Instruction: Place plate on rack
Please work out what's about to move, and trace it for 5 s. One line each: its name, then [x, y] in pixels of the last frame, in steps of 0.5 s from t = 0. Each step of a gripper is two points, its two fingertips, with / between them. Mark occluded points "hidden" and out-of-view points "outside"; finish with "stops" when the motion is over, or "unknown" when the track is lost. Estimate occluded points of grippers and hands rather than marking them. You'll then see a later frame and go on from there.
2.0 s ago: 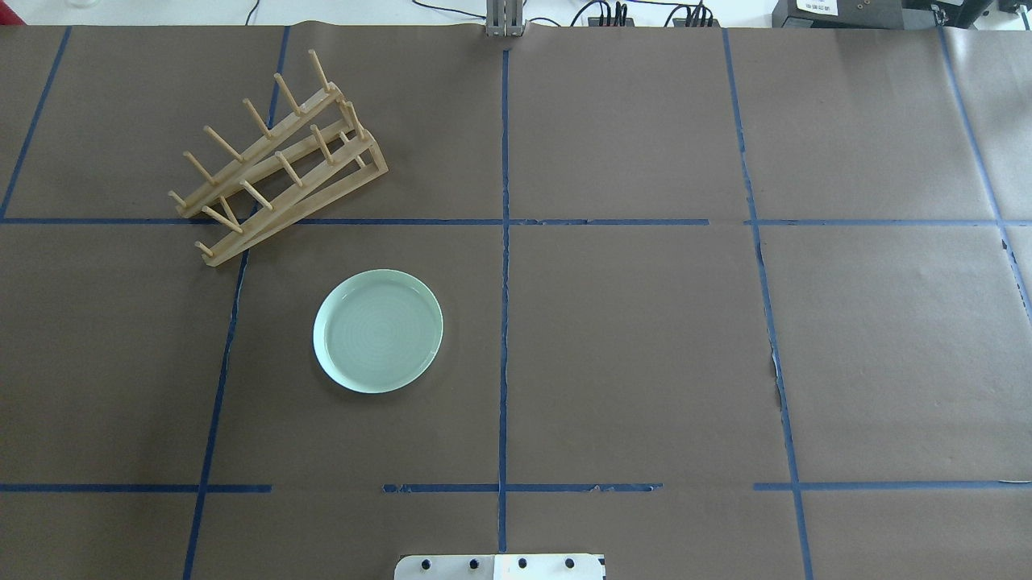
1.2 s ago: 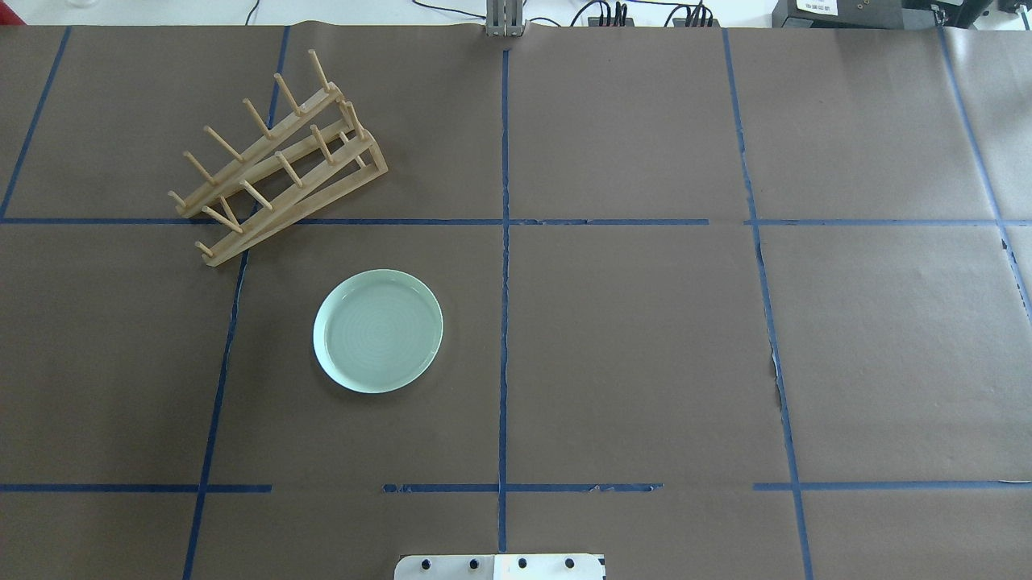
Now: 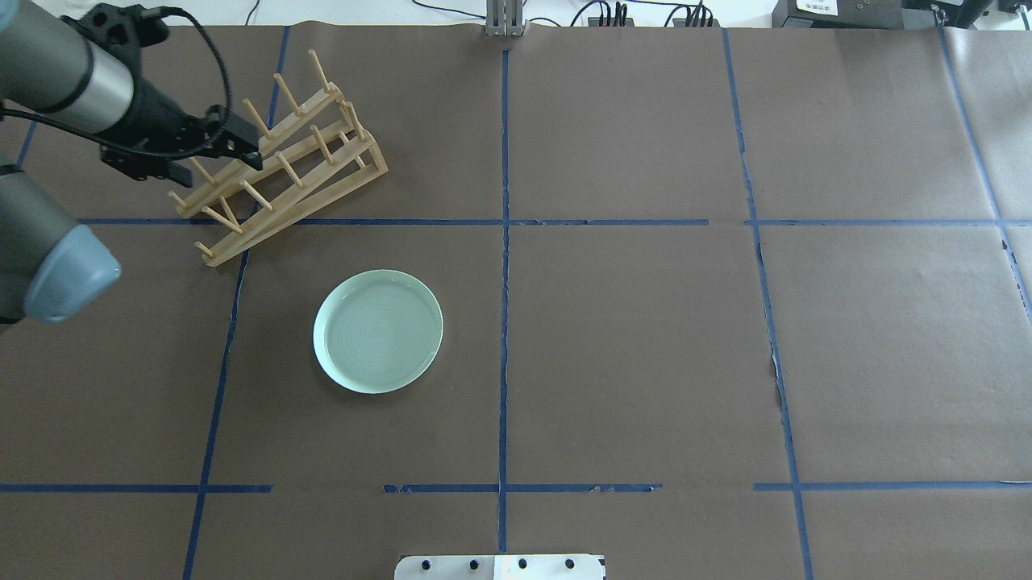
pale green plate: [377, 330] [377, 330] [377, 330] [377, 330] [377, 330] [380, 329] [408, 283] [419, 165] [378, 92] [315, 48] [282, 26]
robot's left gripper: [195, 180]/[260, 165] [349, 249]/[411, 226] [412, 299]/[466, 280] [424, 312]/[456, 303] [423, 314]/[447, 307] [436, 311]/[438, 311] [459, 266]/[460, 266] [473, 116]/[474, 115] outside outside outside

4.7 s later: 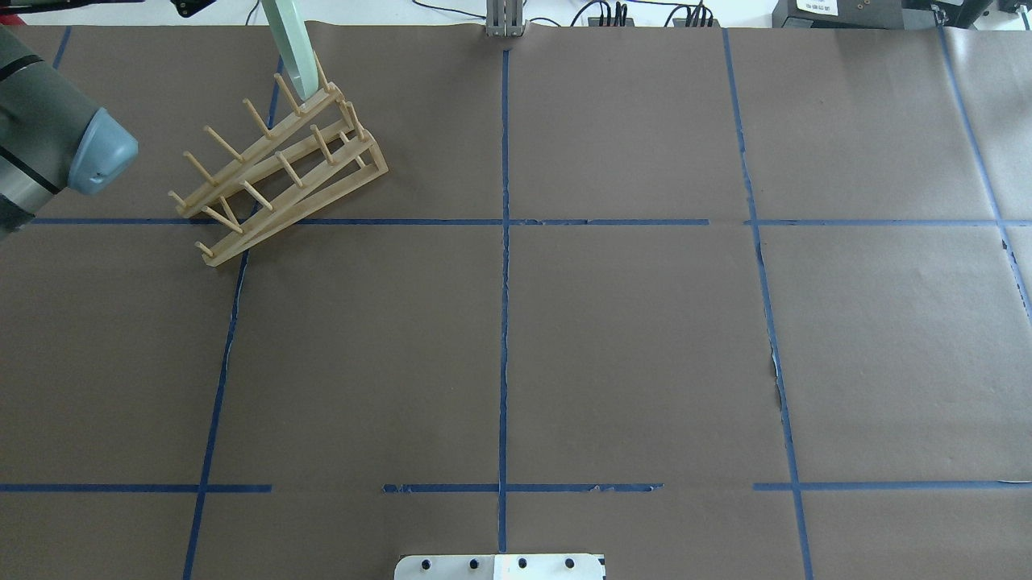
pale green plate: [285, 27] [279, 24] [291, 41] [305, 60] [306, 73] [313, 81] [319, 89] stops
robot's left gripper: outside outside outside [299, 12]/[299, 11] [301, 30]/[302, 29] [295, 52]/[305, 24] [268, 98]/[292, 53] [189, 143]/[243, 121] [45, 126]/[118, 133] outside outside

